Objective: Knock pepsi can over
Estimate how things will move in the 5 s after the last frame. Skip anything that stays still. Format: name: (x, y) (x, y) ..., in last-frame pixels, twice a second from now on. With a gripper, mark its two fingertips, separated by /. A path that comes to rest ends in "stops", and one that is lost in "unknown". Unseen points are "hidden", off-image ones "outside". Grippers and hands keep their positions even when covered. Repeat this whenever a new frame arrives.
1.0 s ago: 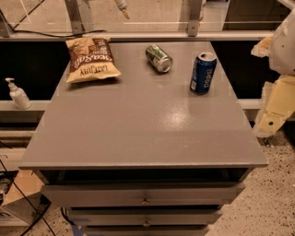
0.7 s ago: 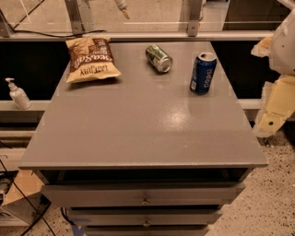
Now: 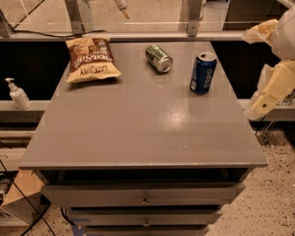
blue pepsi can: (203, 73) (203, 73) (203, 73) (203, 73) (203, 73) (203, 73) (203, 73) (198, 73) (190, 72) (181, 81) (183, 91)
robot gripper: (248, 115)/(243, 37) (231, 109)/(234, 38) (224, 112)/(233, 47) (212, 106)/(230, 52) (205, 100)/(229, 55) (199, 93)/(224, 57) (192, 86)/(212, 59) (184, 79)/(200, 57) (176, 77)/(185, 56) (170, 92)/(171, 70) (174, 108)/(173, 84)

